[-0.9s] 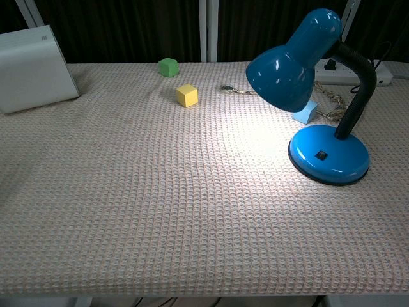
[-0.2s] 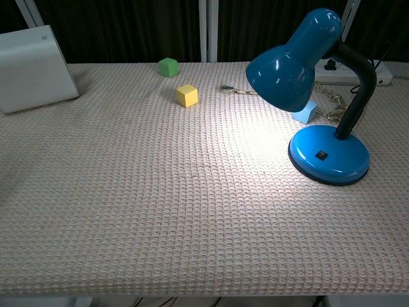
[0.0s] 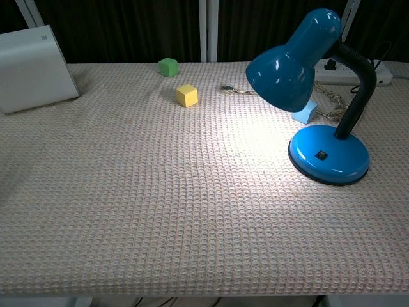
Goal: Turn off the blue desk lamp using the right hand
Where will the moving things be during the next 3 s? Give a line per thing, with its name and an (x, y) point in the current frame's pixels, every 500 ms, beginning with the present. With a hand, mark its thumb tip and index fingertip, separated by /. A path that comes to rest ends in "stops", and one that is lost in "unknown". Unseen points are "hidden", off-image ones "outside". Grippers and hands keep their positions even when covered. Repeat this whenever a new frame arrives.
right robot hand: outside (408, 182)/(405, 106) (407, 215)/(361, 136) (384, 220)/(327, 154) (374, 215)/(319, 155) (373, 219)/(318, 155) (377, 213)/(323, 141)

